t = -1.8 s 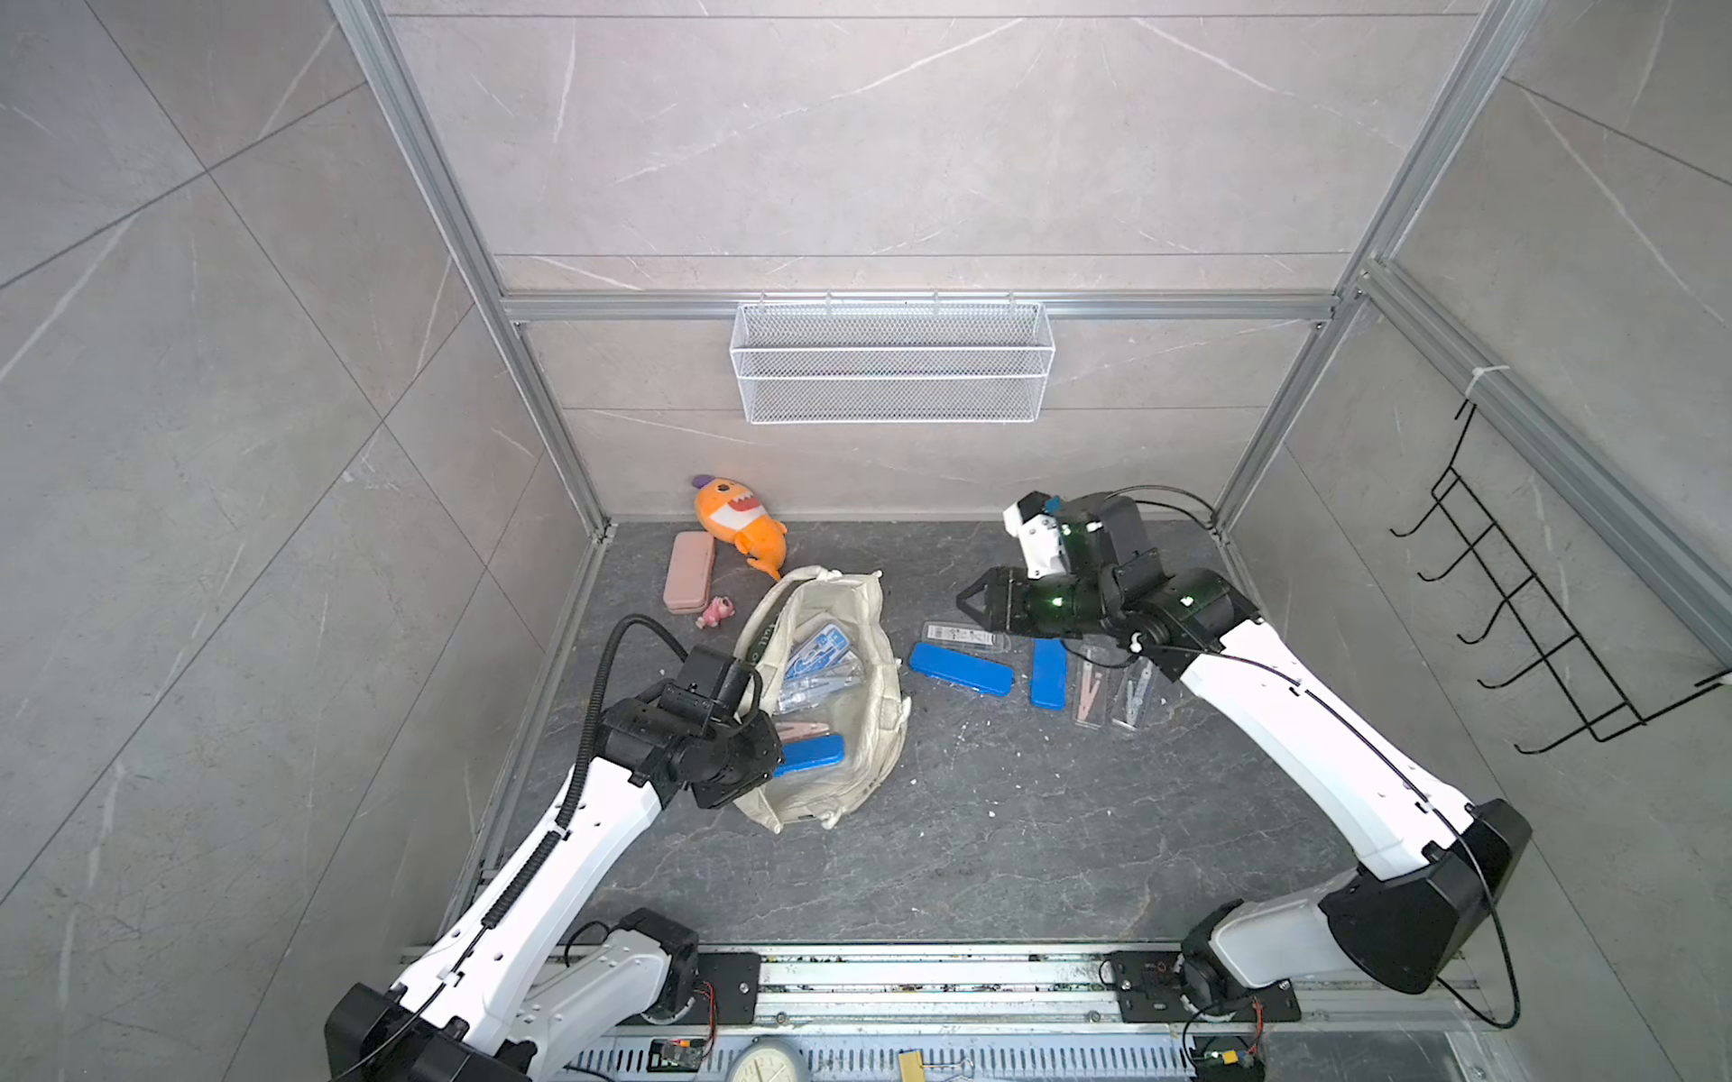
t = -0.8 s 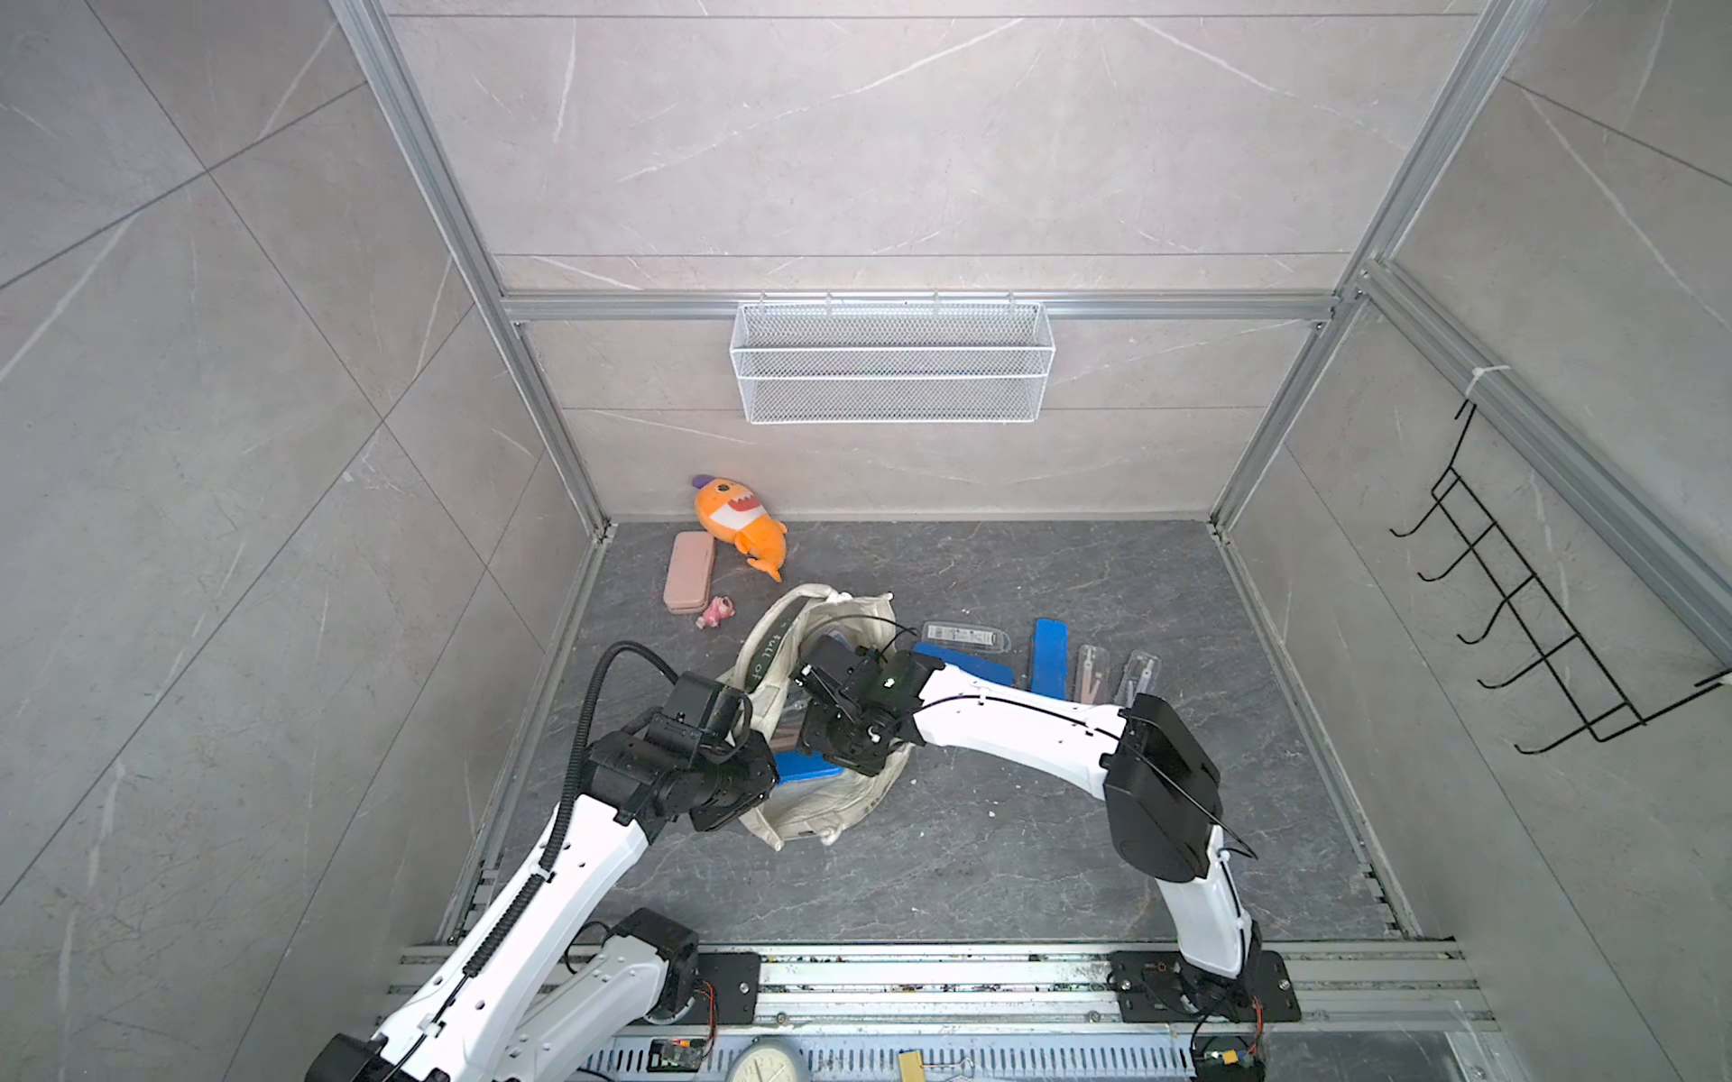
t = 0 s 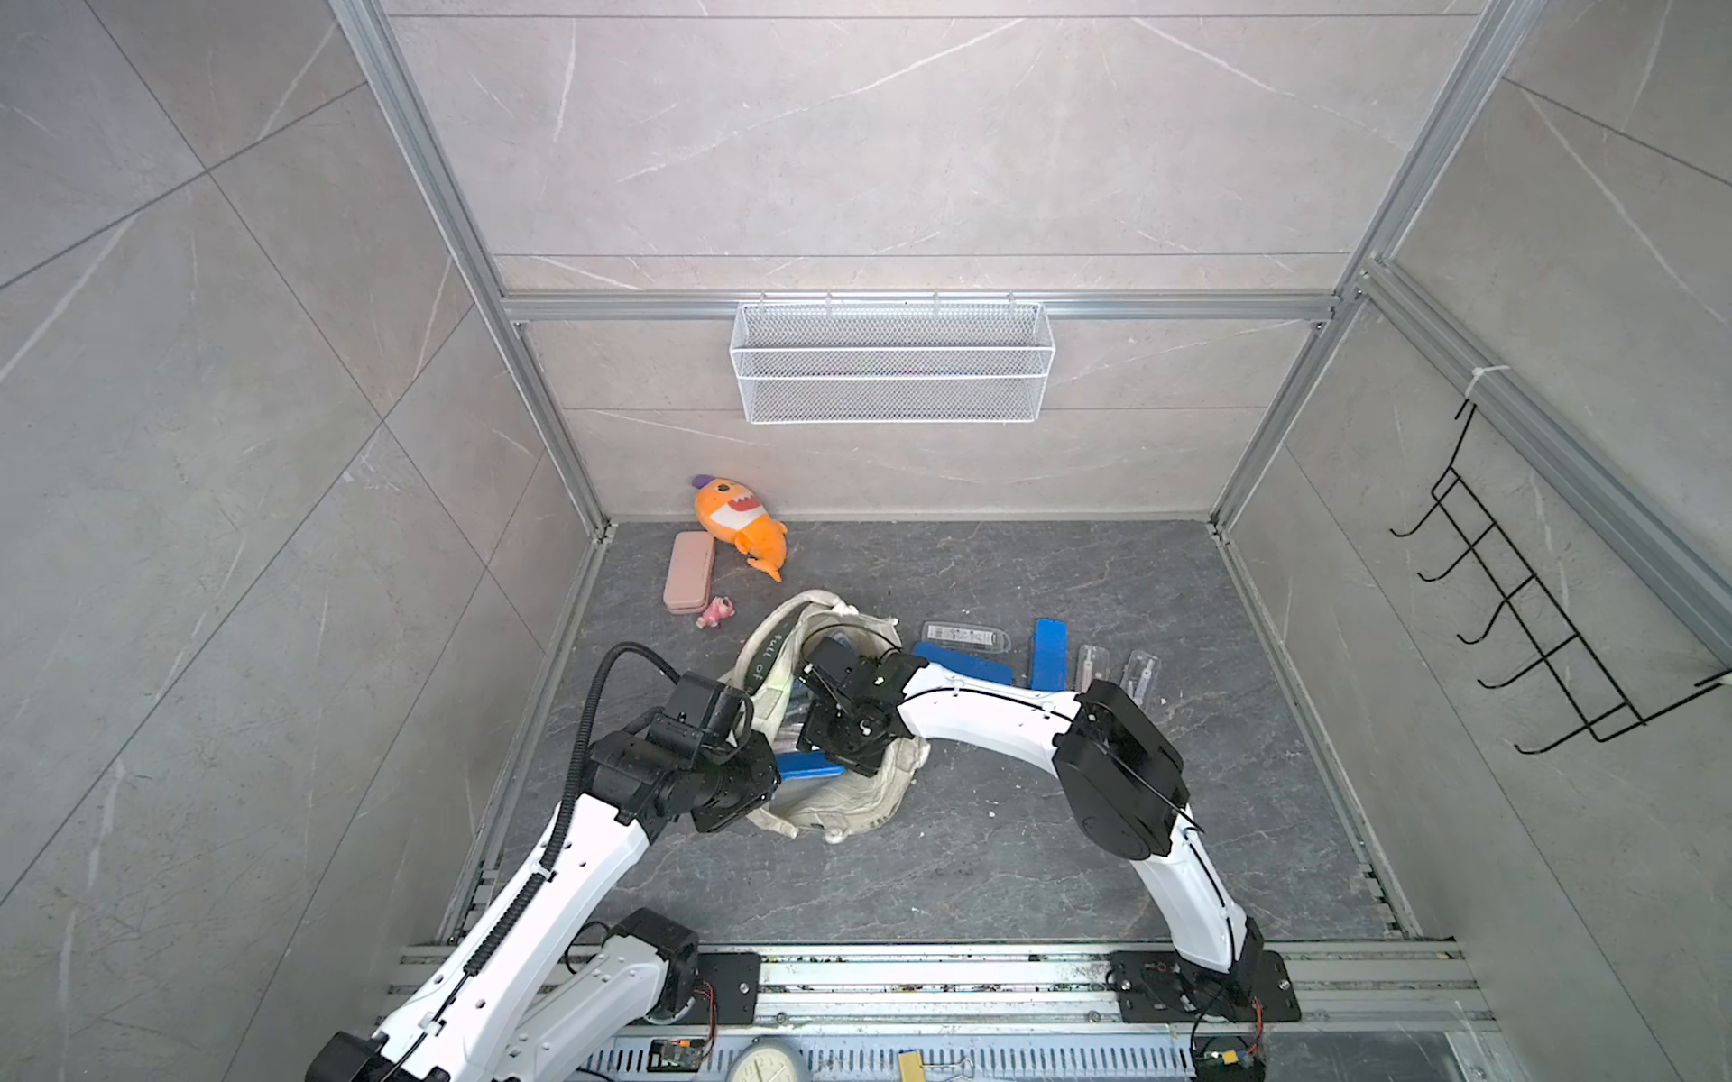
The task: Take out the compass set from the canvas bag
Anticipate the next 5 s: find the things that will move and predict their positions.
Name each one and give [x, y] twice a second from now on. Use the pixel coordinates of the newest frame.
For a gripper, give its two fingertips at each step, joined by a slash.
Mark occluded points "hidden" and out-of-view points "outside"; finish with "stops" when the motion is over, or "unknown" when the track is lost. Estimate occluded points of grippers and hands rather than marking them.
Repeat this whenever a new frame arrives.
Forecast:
blue compass case: [806, 766] [806, 755] [806, 747] [806, 744] [812, 735] [852, 707] [913, 685] [1024, 701] [1013, 746] [976, 702] [966, 708]
robot's right gripper: [804, 748]/[846, 764] [804, 748]/[827, 759] [781, 734]/[806, 750] [764, 729]/[781, 742] [764, 732]/[773, 739] [813, 730]/[824, 735] [941, 666]/[950, 672] [1060, 698]/[1069, 706] [1038, 740]/[1045, 749] [995, 696]/[1001, 704] [990, 707]/[1009, 728]

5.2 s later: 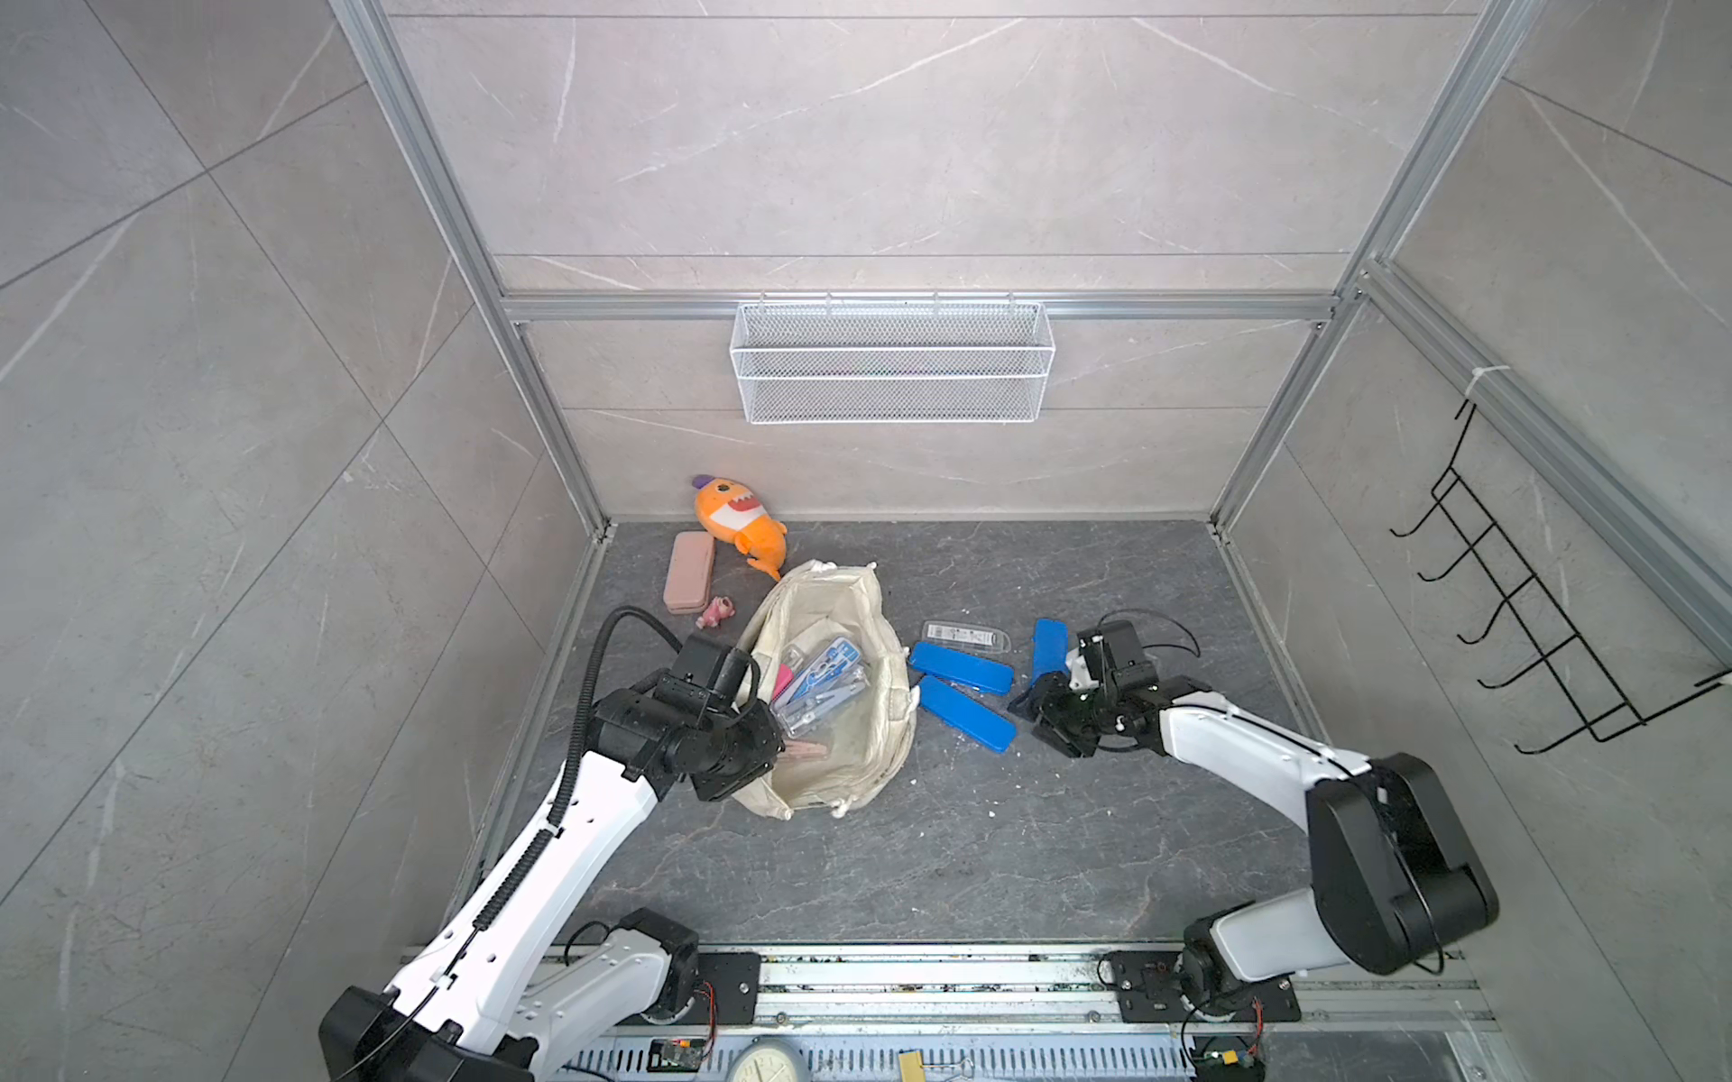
clear compass case: [820, 695] [820, 695] [820, 699] [818, 703] [817, 706] [815, 703] [812, 696] [813, 690] [817, 683] [858, 684] [975, 669]
robot's right gripper: [1009, 708]/[1033, 731] [983, 684]/[1007, 698] [838, 713]/[859, 720] [797, 723]/[825, 738] [791, 701]/[828, 729] [803, 696]/[838, 730] [799, 693]/[826, 718] [801, 686]/[827, 702] [794, 672]/[823, 686] [838, 698]/[869, 707] [948, 664]/[979, 674]

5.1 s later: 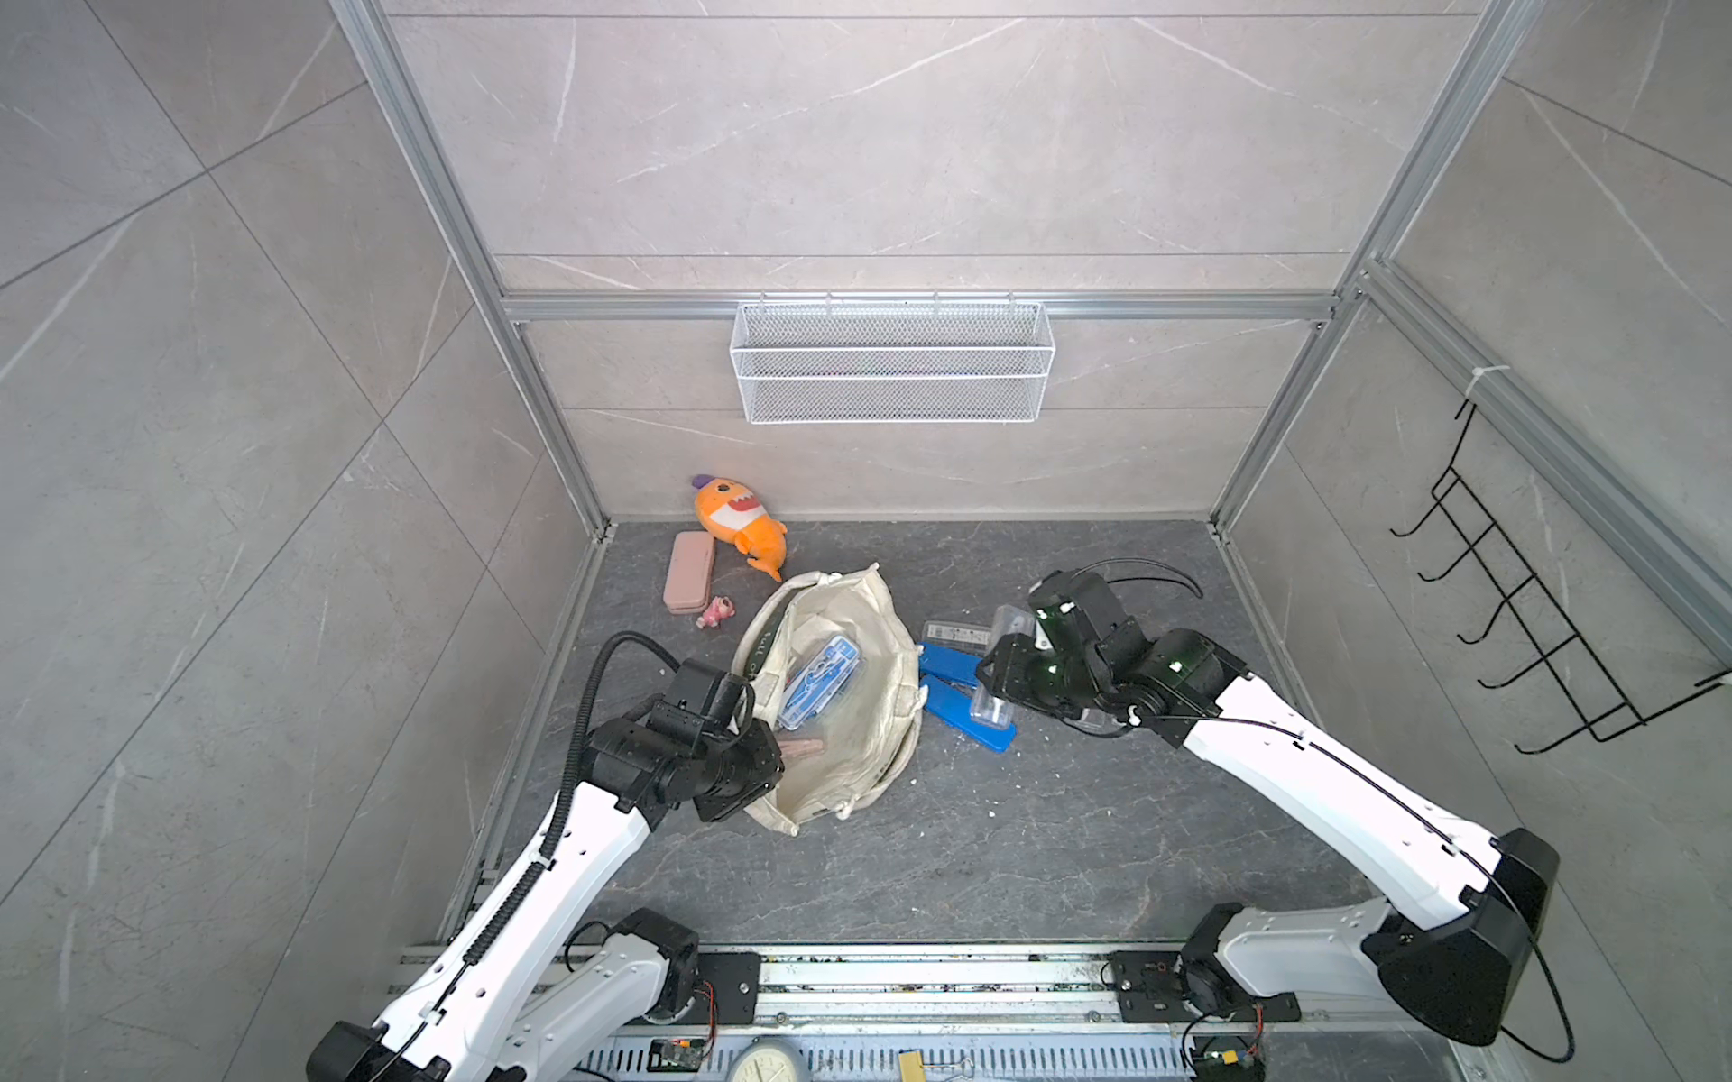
clear compass case: [1001, 665] [1081, 712] [1150, 744] [1175, 719] stops
robot's right gripper: [978, 671]/[1009, 682] [1065, 746]/[1096, 762] [1139, 753]/[1168, 773] [1165, 715]/[1194, 731] [1164, 700]/[1211, 725] [1164, 644]/[1199, 673] [1125, 612]/[1159, 657] [932, 661]/[965, 677] [791, 706]/[829, 721] [787, 677]/[827, 704] [777, 664]/[820, 694]

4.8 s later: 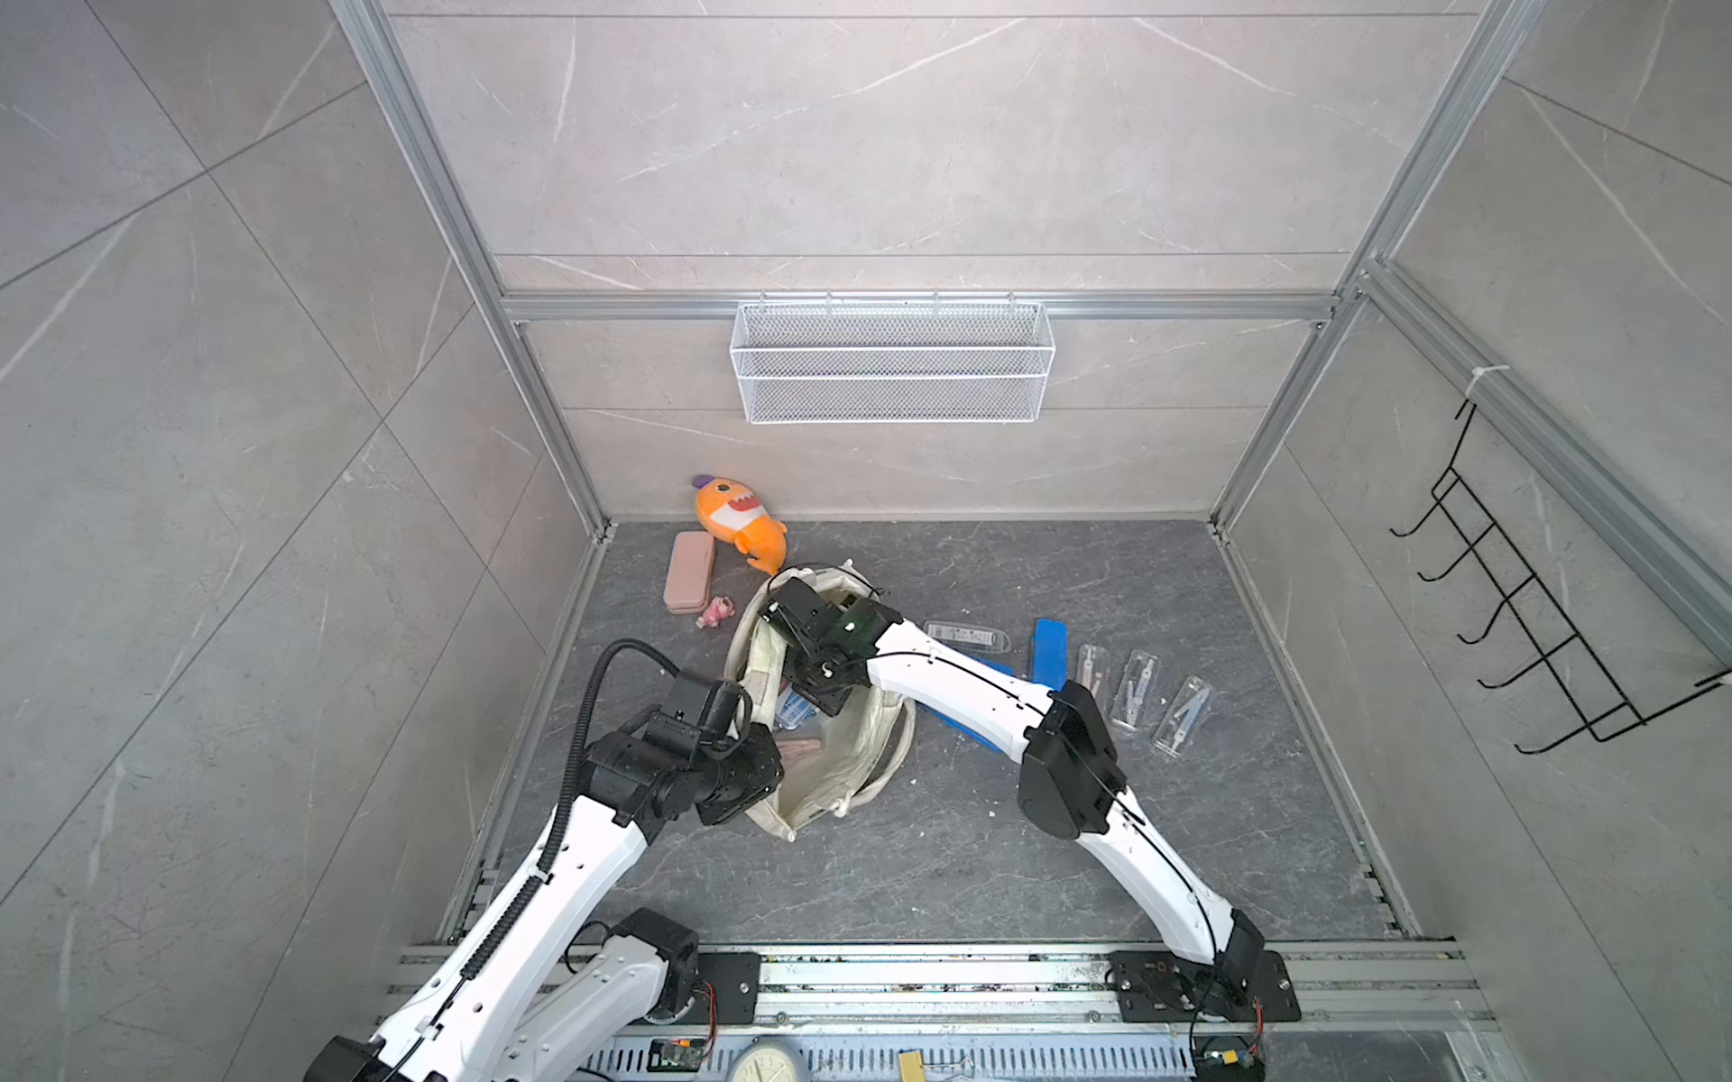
blue compass case with clear lid: [812, 687] [812, 687] [815, 687] [817, 689] [812, 683] [808, 672] [813, 663] [823, 678] [825, 708] stops
robot's right gripper: [776, 664]/[819, 694] [780, 666]/[825, 695] [794, 678]/[842, 703] [803, 686]/[839, 703] [800, 676]/[834, 689] [784, 660]/[820, 672] [794, 648]/[833, 657] [806, 625]/[844, 631] [826, 616]/[863, 620] [826, 633]/[870, 637] [901, 576]/[955, 586]

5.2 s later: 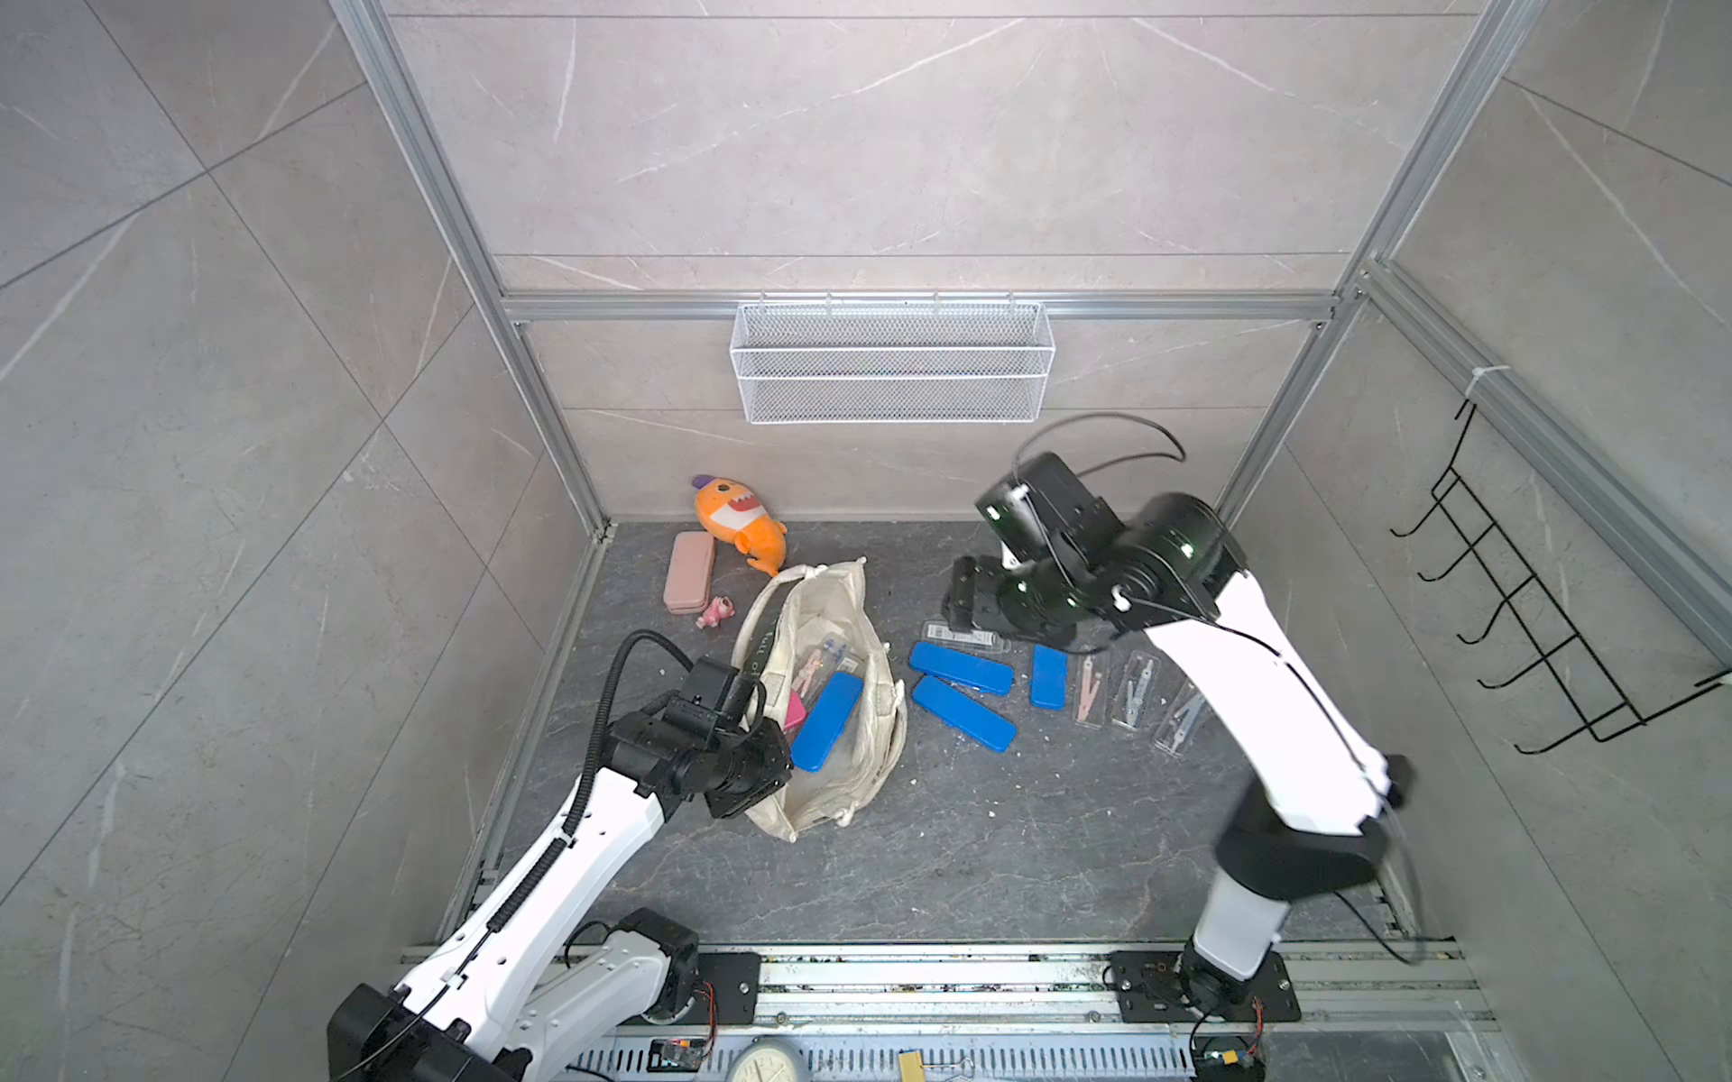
blue compass case with clear lid: [825, 720] [825, 720] [825, 720] [825, 720] [825, 720] [825, 720] [824, 716] [821, 707] [846, 695] [890, 682] [934, 668]
robot's right gripper: [947, 608]/[1009, 618] [1027, 678]/[1081, 703] [888, 683]/[940, 699] [817, 710]/[860, 721] [794, 715]/[834, 731] [810, 711]/[858, 739] [801, 705]/[833, 723] [805, 705]/[825, 715] [807, 689]/[818, 694] [809, 664]/[821, 668] [923, 669]/[935, 674]

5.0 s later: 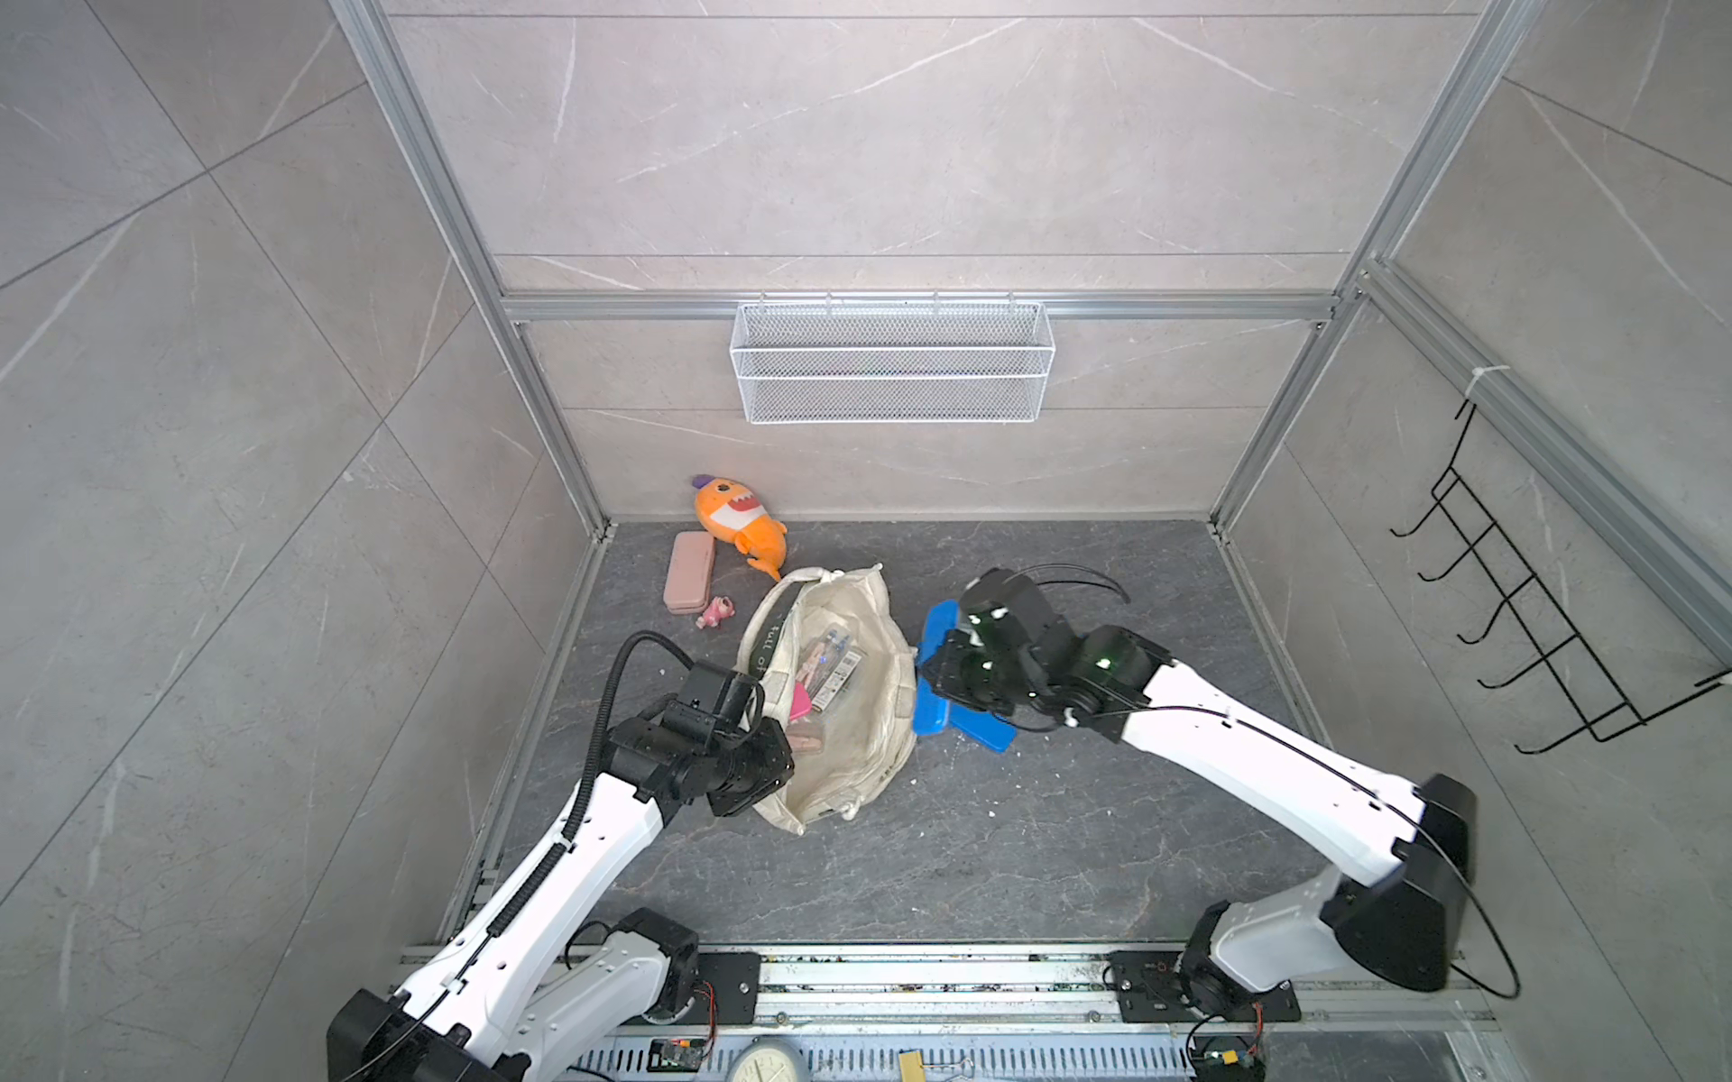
blue compass case with clear lid: [934, 668] [1044, 727] [1053, 770] [1056, 779] stops
robot's right gripper: [923, 669]/[935, 674] [1044, 752]/[1055, 758] [1043, 777]/[1055, 782] [1055, 771]/[1075, 782] [1035, 726]/[1062, 740] [860, 707]/[888, 711] [795, 728]/[825, 736] [782, 702]/[821, 728] [774, 689]/[809, 725] [763, 694]/[788, 730] [769, 699]/[788, 723]

